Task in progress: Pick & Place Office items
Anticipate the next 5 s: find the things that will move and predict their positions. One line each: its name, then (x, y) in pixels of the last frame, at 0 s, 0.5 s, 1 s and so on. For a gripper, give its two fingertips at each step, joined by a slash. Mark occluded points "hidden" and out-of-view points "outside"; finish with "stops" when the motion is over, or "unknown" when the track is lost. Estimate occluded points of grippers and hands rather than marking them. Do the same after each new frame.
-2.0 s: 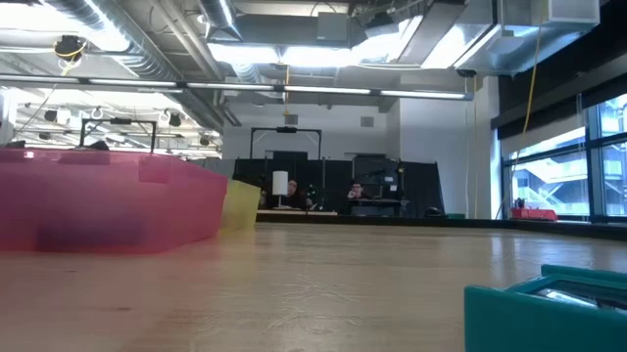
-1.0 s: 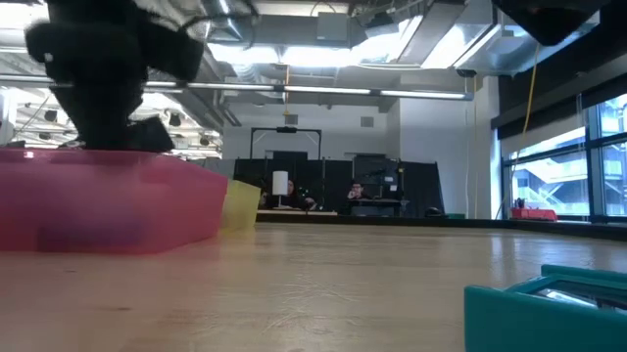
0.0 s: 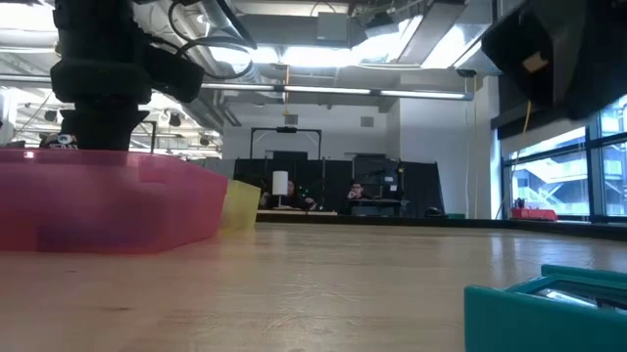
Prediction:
teal box: (560, 315) (559, 315) (557, 316) (533, 302) (433, 71) hidden hidden hidden hidden hidden (206, 136)
robot's left gripper: (119, 190)/(120, 194) (111, 185)/(111, 189) (148, 147)/(149, 145) (196, 99)/(201, 90) (280, 35)/(291, 16) outside outside outside outside outside (214, 107)/(221, 108)
robot's right gripper: outside/(577, 95) outside/(484, 194) outside/(508, 300) outside/(530, 304) (450, 64)/(436, 84) (420, 8)/(415, 15) outside outside outside outside (489, 26)/(455, 49)

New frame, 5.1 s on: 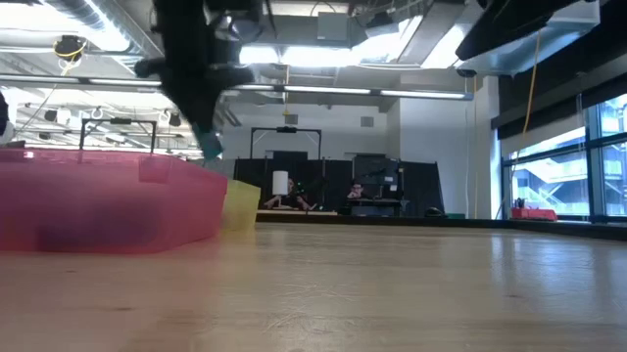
teal box: (206, 136) (198, 130) (154, 126) (83, 162) (72, 168) hidden hidden hidden hidden hidden hidden
robot's left gripper: (201, 129)/(208, 131) (191, 124)/(198, 125) (151, 116)/(156, 114) (72, 149)/(78, 149) (71, 158)/(81, 159) (86, 143)/(94, 143) (96, 114)/(96, 108) (186, 75)/(187, 70) (187, 5)/outside (199, 16)/(198, 5) (209, 31)/(209, 21)
robot's right gripper: (497, 27)/(461, 54) (499, 31)/(464, 57) (504, 41)/(464, 60) (502, 42)/(466, 61) (487, 42)/(460, 59) (473, 42)/(453, 55) (496, 44)/(461, 49) (600, 3)/(514, 43) outside/(541, 65) outside/(558, 106) (608, 61)/(537, 103)

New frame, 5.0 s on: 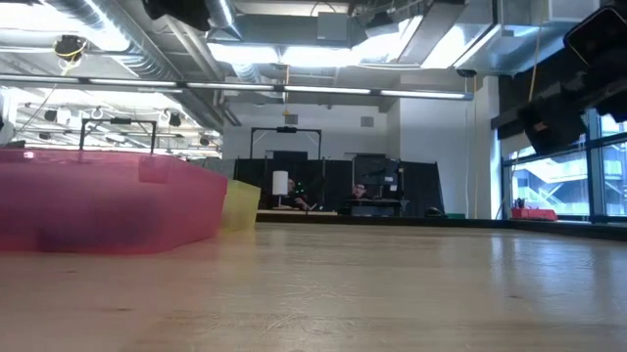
robot's left gripper: (208, 30)/(208, 20) (217, 41)/(218, 34) (220, 47)/(223, 41) (260, 56)/(262, 48) (217, 62)/(217, 52) (183, 64)/(182, 55) (183, 95)/(183, 87) (178, 115)/(178, 108) (180, 108)/(182, 95) stops
robot's right gripper: (614, 62)/(540, 105) (538, 76)/(495, 111) (487, 95)/(463, 115) (484, 102)/(461, 119) stops

